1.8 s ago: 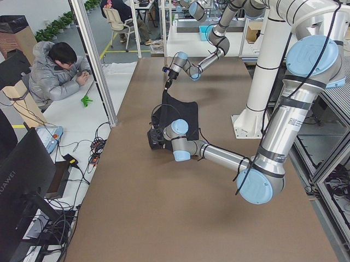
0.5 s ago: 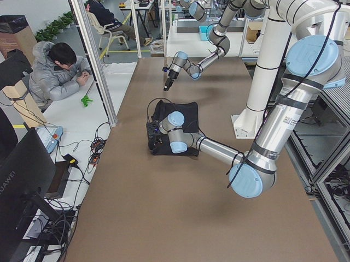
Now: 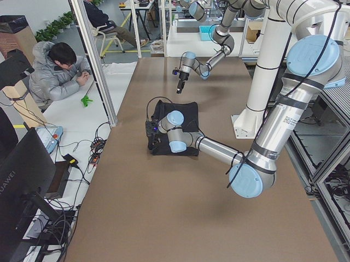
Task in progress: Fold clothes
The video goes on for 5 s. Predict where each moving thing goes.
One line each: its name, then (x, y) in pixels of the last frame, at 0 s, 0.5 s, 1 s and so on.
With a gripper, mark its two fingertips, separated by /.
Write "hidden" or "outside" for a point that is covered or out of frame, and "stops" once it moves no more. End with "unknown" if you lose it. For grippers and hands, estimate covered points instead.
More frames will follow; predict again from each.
black garment: (175, 128) (175, 128) (175, 128) (175, 128) (175, 128) (181, 127) (188, 126) (196, 125) stops
left gripper: (154, 147)/(151, 145) (154, 146)/(151, 143) (153, 145)/(150, 142) (153, 144)/(150, 141) (153, 143)/(150, 140) (152, 143)/(149, 140) (152, 143)/(149, 140) (152, 143)/(148, 140) (152, 142)/(149, 139) (159, 144)/(156, 142) (176, 150)/(173, 147)
right gripper: (177, 93)/(180, 93) (185, 97)/(188, 97) (189, 100)/(192, 99) (193, 104)/(195, 103) (195, 106)/(197, 105) (205, 102)/(207, 101) (216, 101)/(218, 100) (227, 104)/(229, 103) (222, 101)/(224, 100) (214, 98)/(216, 97) (201, 92)/(204, 92)

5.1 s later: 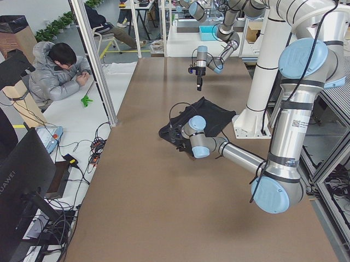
black garment: (197, 125) (197, 125) (197, 125) (197, 125) (197, 125) (197, 125) (195, 126) (191, 126) (187, 125) (185, 125) (184, 125)
left gripper: (180, 151)/(177, 148) (187, 154)/(183, 151) (194, 157)/(190, 154) (198, 159)/(195, 156) (199, 157)/(196, 155) (199, 155)/(198, 154) (190, 155)/(189, 154) (176, 152)/(174, 151) (161, 144)/(160, 143) (155, 138)/(153, 137) (149, 136)/(147, 135)
right gripper: (197, 90)/(201, 91) (195, 89)/(198, 90) (193, 88)/(195, 89) (191, 87)/(194, 88) stops

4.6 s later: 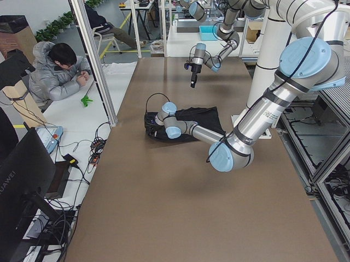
left gripper: (153, 136)/(151, 135) (148, 136)/(146, 134) (144, 135)/(141, 134) (145, 138)/(142, 136) (148, 142)/(145, 140) (148, 145)/(144, 143) stops
right gripper: (191, 87)/(194, 88) (189, 87)/(191, 88) (186, 87)/(189, 88) (173, 95)/(175, 96) (161, 104)/(162, 105) (157, 109)/(159, 111) (155, 111)/(157, 113) stops

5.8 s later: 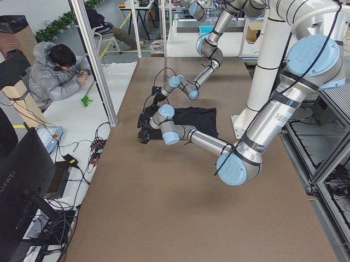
right gripper: (152, 108)/(153, 108) (155, 106)/(157, 107) (158, 105)/(161, 106) (163, 103)/(166, 104) (164, 104)/(168, 105) (166, 105)/(169, 106) (168, 106)/(171, 107) (169, 107)/(172, 108) (171, 108)/(173, 108) (172, 109)/(174, 109) (177, 106)/(179, 107)

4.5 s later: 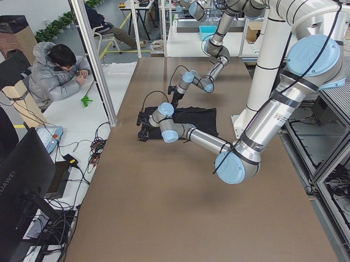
right gripper: (172, 109)/(174, 109) (177, 106)/(179, 106) (179, 104)/(181, 105) (180, 102)/(182, 103) (184, 105)/(186, 106) (187, 109)/(189, 110) (190, 110)/(192, 111) (189, 104)/(193, 105) (195, 106)/(199, 107) (201, 108)/(204, 108) (205, 110)/(207, 110)

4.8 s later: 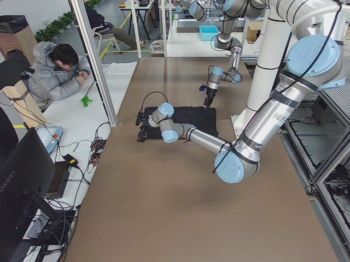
left gripper: (142, 142)/(137, 141) (142, 142)/(137, 141) (142, 142)/(137, 141) (145, 141)/(141, 139) (154, 137)/(150, 136) (162, 133)/(159, 132) (188, 134)/(184, 133) (207, 136)/(203, 135) (214, 141)/(210, 139) (218, 144)/(214, 142) (218, 145)/(214, 142)

